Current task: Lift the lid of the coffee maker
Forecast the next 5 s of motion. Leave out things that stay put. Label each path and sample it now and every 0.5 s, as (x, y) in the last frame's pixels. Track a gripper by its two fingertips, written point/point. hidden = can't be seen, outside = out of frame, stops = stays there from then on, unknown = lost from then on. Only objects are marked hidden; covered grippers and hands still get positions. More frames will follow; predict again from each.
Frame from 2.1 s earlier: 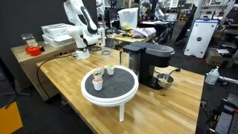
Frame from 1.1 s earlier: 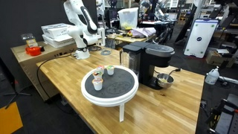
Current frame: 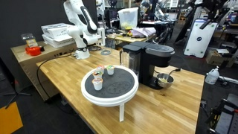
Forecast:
gripper: (200, 28)/(186, 18) (196, 28)/(182, 17) (193, 26)/(180, 14) (185, 31)/(174, 21) (184, 32)/(173, 21) (183, 33)/(172, 22) (184, 43)/(173, 32) (184, 44)/(173, 34) (183, 44)/(172, 34) (184, 45)/(173, 34) (184, 48)/(174, 37)

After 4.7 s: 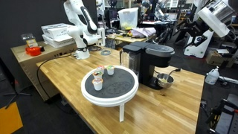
black coffee maker lid with grey handle: (159, 49) (159, 49) (159, 49) (159, 49) (159, 49) (159, 49) (159, 49) (159, 49) (159, 49) (158, 48) (155, 46)
gripper: (184, 47)/(174, 36) (184, 48)/(174, 38) (181, 49)/(174, 41) (180, 49)/(179, 48) (179, 51)/(179, 51) (178, 53)/(177, 53) (176, 56)/(176, 55) (176, 57)/(176, 57) (175, 54)/(175, 54) (174, 53)/(174, 53) (171, 47)/(171, 47)

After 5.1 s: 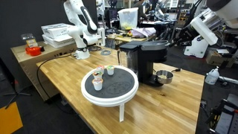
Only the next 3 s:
black coffee maker lid with grey handle: (155, 45) (155, 45) (154, 44) (151, 39) stops
gripper: (170, 46)/(170, 46) (170, 44)/(170, 44) (170, 41)/(170, 41) (166, 37)/(166, 37) (161, 38)/(161, 38) (162, 36)/(162, 36) (178, 46)/(172, 41)

